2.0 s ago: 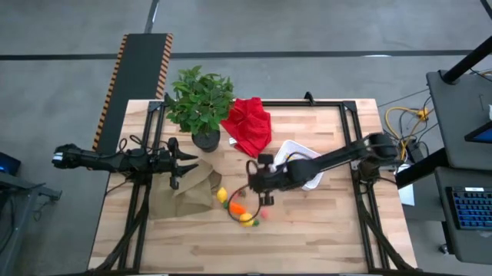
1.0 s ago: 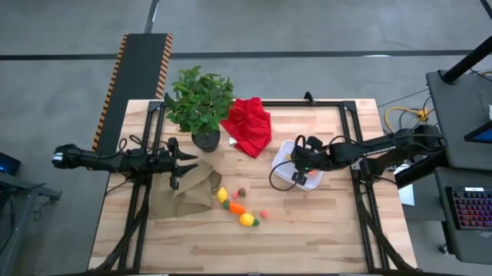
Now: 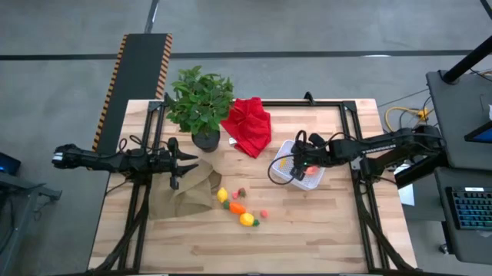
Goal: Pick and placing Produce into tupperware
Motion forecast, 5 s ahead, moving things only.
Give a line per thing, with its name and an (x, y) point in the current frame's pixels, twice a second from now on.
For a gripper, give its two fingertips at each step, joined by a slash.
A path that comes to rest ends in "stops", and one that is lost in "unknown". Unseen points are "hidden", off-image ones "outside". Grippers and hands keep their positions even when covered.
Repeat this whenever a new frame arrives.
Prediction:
small pink fruit: (264, 214) (264, 214) (264, 214) hidden hidden hidden hidden hidden hidden hidden (274, 160)
robot's right gripper: (292, 159)/(296, 152) (271, 179)/(272, 169) (265, 210)/(265, 193) (266, 216)/(266, 203) (261, 219)/(261, 207) (262, 220)/(263, 208) (263, 220)/(264, 209) (263, 220)/(264, 211) (263, 218)/(263, 213) (262, 206)/(262, 203) (274, 156)/(276, 153)

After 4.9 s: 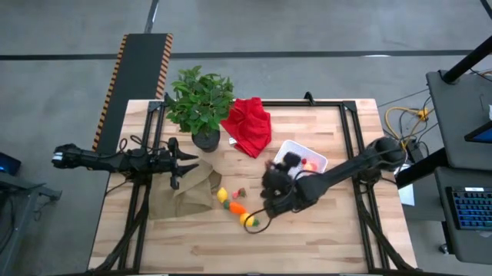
small pink fruit: (268, 163) (298, 148) hidden hidden hidden hidden hidden (288, 152) stops
robot's left gripper: (198, 158)/(199, 164) (198, 158)/(199, 165) (198, 158)/(199, 164) (198, 158)/(199, 165) (198, 158)/(199, 165) (198, 158)/(199, 165) (198, 158)/(199, 164) (198, 158)/(199, 164) (198, 158)/(198, 165) (200, 161)/(197, 176) (215, 177)/(210, 192)
robot's right gripper: (267, 163)/(269, 160) (298, 149)/(300, 147) (305, 163)/(307, 161) (300, 162)/(301, 159) (291, 157)/(293, 154) (288, 159)/(294, 152) (264, 185)/(260, 170) (275, 185)/(272, 174) (274, 181)/(272, 169) stops

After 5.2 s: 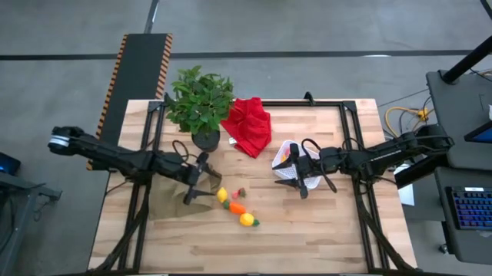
yellow lemon: (222, 195) (222, 195) (222, 195) (222, 195) (222, 195) hidden hidden hidden hidden (228, 191) (241, 189)
robot's left gripper: (221, 178)/(216, 193) (222, 184)/(216, 198) (226, 190)/(219, 203) (228, 191)/(221, 203) (231, 190)/(222, 204) (231, 191)/(221, 205) (231, 192)/(223, 203) (230, 192)/(224, 201) (231, 191)/(225, 199) (234, 186)/(229, 194) (247, 183)/(244, 193)
robot's right gripper: (274, 181)/(272, 169) (274, 181)/(272, 169) (274, 182)/(272, 171) (274, 182)/(272, 171) (275, 182)/(273, 171) (275, 182)/(273, 171) (275, 182)/(273, 171) (275, 182)/(273, 171) (274, 182)/(273, 171) (275, 169)/(275, 158) (281, 157)/(284, 146)

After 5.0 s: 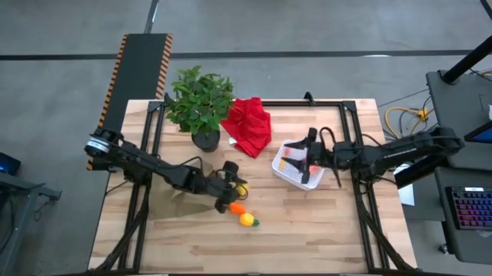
yellow lemon: (241, 189) (265, 184) (283, 173) (284, 168) (284, 164) (283, 163) stops
small yellow corn cob: (283, 162) (283, 162) (283, 162) hidden hidden hidden hidden (289, 159) (300, 163) stops
robot's left gripper: (247, 183)/(244, 193) (268, 179)/(266, 190) (288, 165)/(287, 176) (289, 158)/(288, 169) (289, 155)/(288, 167) (289, 155)/(288, 166) (288, 154)/(288, 166) (289, 153)/(288, 168) (289, 152)/(289, 171) (268, 167)/(266, 187) (223, 179)/(222, 185)
robot's right gripper: (281, 157)/(284, 146) (297, 152)/(299, 141) (303, 150)/(305, 140) (304, 151)/(306, 140) (304, 151)/(306, 140) (304, 151)/(306, 140) (304, 151)/(306, 141) stops

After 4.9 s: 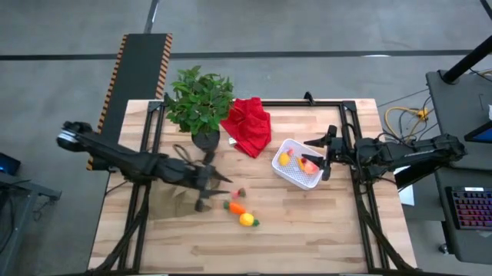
robot's left gripper: (232, 181)/(230, 190) (195, 165)/(195, 166) (183, 162)/(183, 163) stops
robot's right gripper: (301, 154)/(304, 143) (297, 159)/(298, 148) (273, 179)/(272, 166) (248, 193)/(247, 175) (241, 203)/(238, 187) (243, 202)/(241, 187) (241, 198)/(239, 183) stops

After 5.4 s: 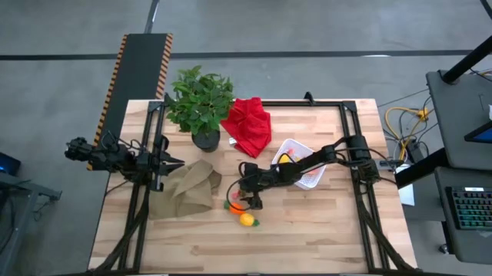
red strawberry with green top: (241, 192) (241, 192) (241, 191) (243, 190) (251, 183) (271, 168) (290, 153) hidden hidden hidden (294, 154)
robot's right gripper: (240, 199)/(239, 184) (241, 197)/(240, 186) (241, 196)/(240, 188) (242, 196)/(242, 188) (247, 187)/(246, 179) (271, 164)/(273, 156) (286, 154)/(289, 148) (287, 152)/(291, 145) (278, 156)/(284, 142) (259, 190)/(258, 173) (242, 197)/(240, 181)

